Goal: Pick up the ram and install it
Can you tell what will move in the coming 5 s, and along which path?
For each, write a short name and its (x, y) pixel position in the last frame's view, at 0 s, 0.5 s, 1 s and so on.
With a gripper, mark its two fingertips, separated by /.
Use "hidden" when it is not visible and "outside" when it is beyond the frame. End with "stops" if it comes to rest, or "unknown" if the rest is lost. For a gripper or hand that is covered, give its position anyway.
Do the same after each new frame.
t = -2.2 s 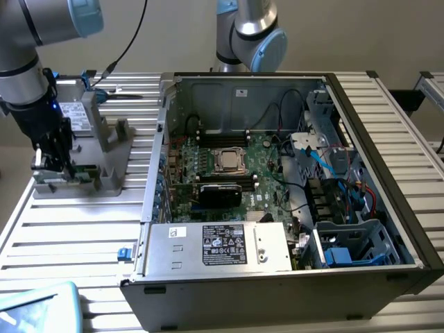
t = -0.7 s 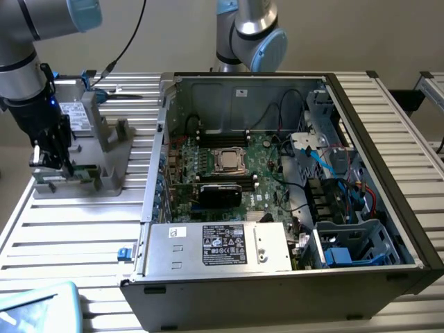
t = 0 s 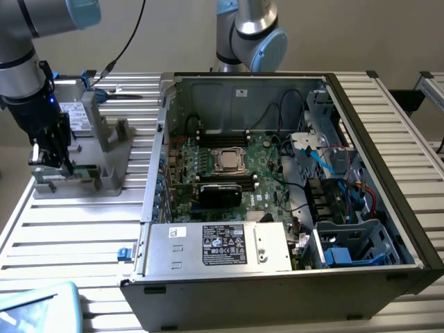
green RAM stick: (62, 176) (62, 175) (62, 175) (62, 174) (61, 173) (61, 173) (61, 172) (60, 171) (59, 169) (56, 166) (54, 163)
black robot gripper: (68, 176)/(69, 173) (68, 175)/(69, 173) (68, 175)/(69, 173) (68, 175)/(69, 173) (68, 174)/(69, 172) (68, 173)/(69, 171) (68, 172)/(69, 170) (67, 172)/(69, 169) (66, 169)/(67, 167) (64, 166)/(65, 164) (62, 164)/(64, 161)

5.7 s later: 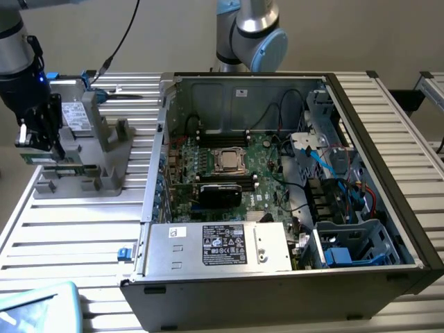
green RAM stick: (51, 159) (49, 155) (46, 151) (42, 147) (39, 142) (37, 138) (34, 135) (32, 131) (30, 126) (28, 121) (25, 115)
black robot gripper: (60, 160)/(61, 157) (57, 156)/(58, 154) (54, 152)/(55, 150) (51, 147)/(52, 145) (48, 143)/(49, 141) (46, 140)/(47, 137) (43, 136)/(45, 134) (41, 132)/(43, 130) (40, 127)/(41, 125) (38, 121)/(39, 119) (36, 116)/(38, 114)

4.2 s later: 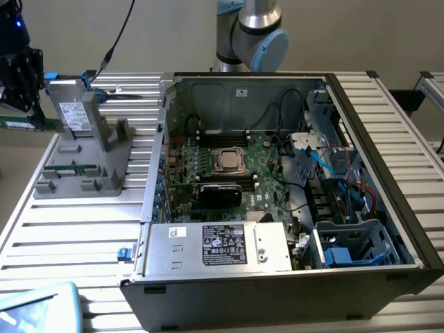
green RAM stick: (29, 124) (27, 118) (25, 113) (27, 108) (29, 106) (31, 104) (33, 102) (37, 99) (41, 95) (45, 92) (49, 89)
black robot gripper: (39, 125)/(40, 123) (37, 119)/(39, 117) (36, 114)/(38, 111) (38, 109)/(39, 107) (40, 107)/(41, 105) (42, 105)/(43, 102) (43, 102)/(45, 100) (47, 99)/(48, 97) (52, 96)/(53, 94) (57, 92)/(58, 90) (61, 89)/(62, 87)

